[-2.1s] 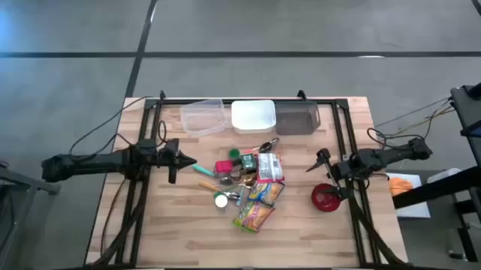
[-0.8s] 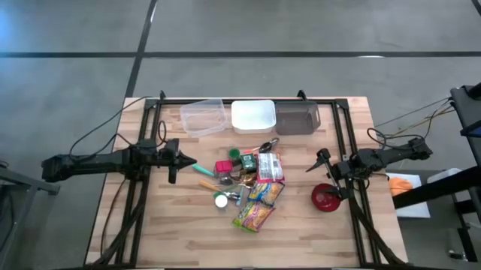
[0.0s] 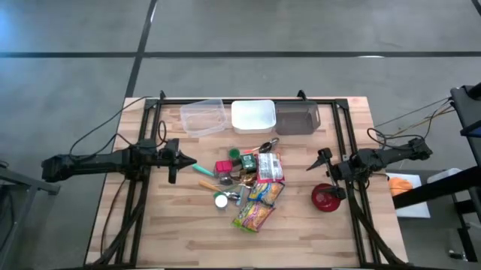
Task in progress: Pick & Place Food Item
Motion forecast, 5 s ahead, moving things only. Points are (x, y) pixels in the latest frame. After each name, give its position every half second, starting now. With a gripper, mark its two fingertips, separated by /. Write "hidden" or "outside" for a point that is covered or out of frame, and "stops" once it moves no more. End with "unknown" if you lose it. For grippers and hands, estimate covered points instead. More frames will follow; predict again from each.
robot's left gripper: (197, 162)/(197, 162) (197, 162)/(197, 162) (197, 161)/(197, 161) (202, 150)/(202, 150) (218, 141)/(218, 141) (219, 133)/(219, 133) (219, 133)/(219, 133) (219, 134)/(219, 134) (219, 132)/(219, 132) (225, 138)/(226, 140) (228, 152)/(228, 163)
robot's right gripper: (313, 191)/(306, 171) (316, 188)/(309, 167) (324, 172)/(314, 154) (321, 167)/(310, 154) (325, 161)/(312, 148) (324, 161)/(312, 145) (317, 161)/(307, 145) (315, 155)/(307, 140) stops

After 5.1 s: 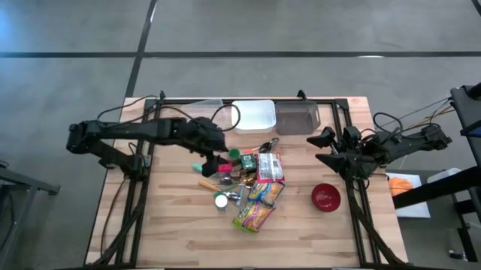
brown snack wrapper: (240, 175) (240, 175) (240, 175) (240, 175) (240, 175) (243, 164) (250, 139) (249, 117) (245, 114) (243, 119) (242, 122)
robot's left gripper: (229, 152)/(229, 163) (237, 166)/(236, 178) (238, 169)/(238, 180) (238, 166)/(238, 175) (240, 171)/(240, 171) (240, 169)/(240, 169) (250, 145)/(250, 145) (244, 102)/(244, 102) (244, 111)/(244, 111) (242, 118)/(242, 118) (242, 123)/(242, 123)
robot's right gripper: (315, 155)/(306, 140) (315, 155)/(306, 140) (314, 156)/(305, 141) (314, 156)/(305, 142) (314, 156)/(305, 141) (314, 156)/(305, 141) (314, 156)/(305, 141) (314, 156)/(305, 141) (313, 152)/(305, 140) (304, 155)/(299, 143) (303, 155)/(297, 143)

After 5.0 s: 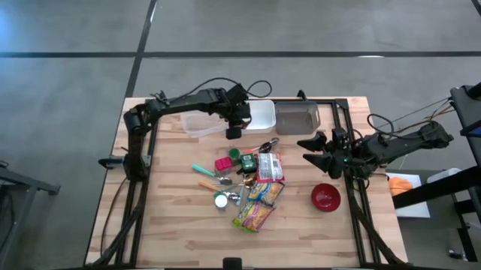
robot's left gripper: (242, 123)/(242, 123) (241, 121)/(242, 124) (240, 114)/(241, 124) (229, 118)/(230, 130) (215, 140)/(216, 153) (203, 156)/(203, 168) (205, 160)/(203, 172) (205, 168)/(203, 175) (206, 171)/(204, 176) (205, 173)/(205, 175) (207, 171)/(206, 173)

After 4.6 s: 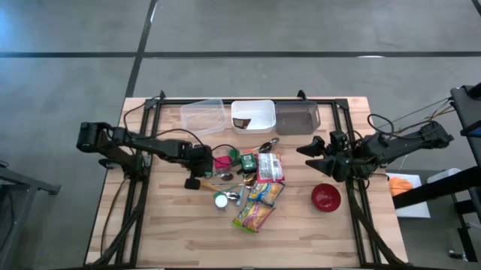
teal-handled spoon: (212, 173) (211, 173) (215, 161) (207, 124) (204, 115) (204, 117) (203, 123) (202, 127) (201, 132) stops
robot's left gripper: (206, 173)/(205, 175) (205, 172)/(205, 173) (211, 159)/(211, 161) (202, 130)/(203, 131) (195, 115)/(196, 116) (200, 119)/(200, 120) (198, 129)/(199, 130) (199, 133)/(199, 134) (197, 136)/(197, 138) (197, 137)/(198, 141) (197, 135)/(199, 143)

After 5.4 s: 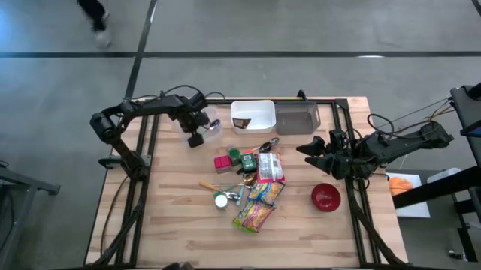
robot's left gripper: (195, 132)/(199, 143) (195, 131)/(200, 142) (194, 130)/(200, 141) (199, 130)/(203, 140) (198, 130)/(202, 138) (197, 123)/(203, 130) (203, 131)/(209, 138) (205, 132)/(210, 140) stops
robot's right gripper: (304, 159)/(296, 149) (304, 159)/(296, 149) (304, 159)/(296, 149) (304, 159)/(296, 149) (303, 158)/(295, 150) (297, 160)/(302, 158) (295, 173)/(302, 171) (280, 177)/(291, 178) (271, 178)/(283, 179) (266, 180)/(278, 180) (269, 178)/(277, 178)

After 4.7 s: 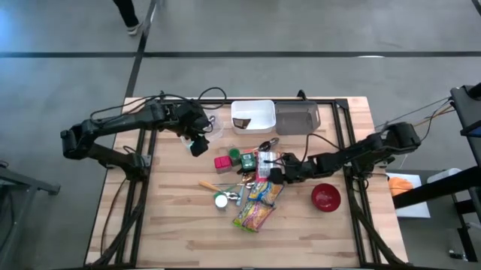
pink and white snack packet: (269, 166) (268, 166) (268, 165) (271, 157) (277, 142) (283, 124) (288, 109) (287, 109) (285, 108) (283, 109) (281, 110)
robot's right gripper: (266, 179)/(277, 178) (270, 178)/(275, 177) (271, 176)/(271, 176) (274, 165)/(274, 165) (284, 140)/(284, 140) (293, 117)/(293, 117) (284, 114)/(284, 115) (282, 114)/(282, 114) (282, 110)/(282, 110) (279, 111)/(279, 111) (278, 113)/(278, 113)

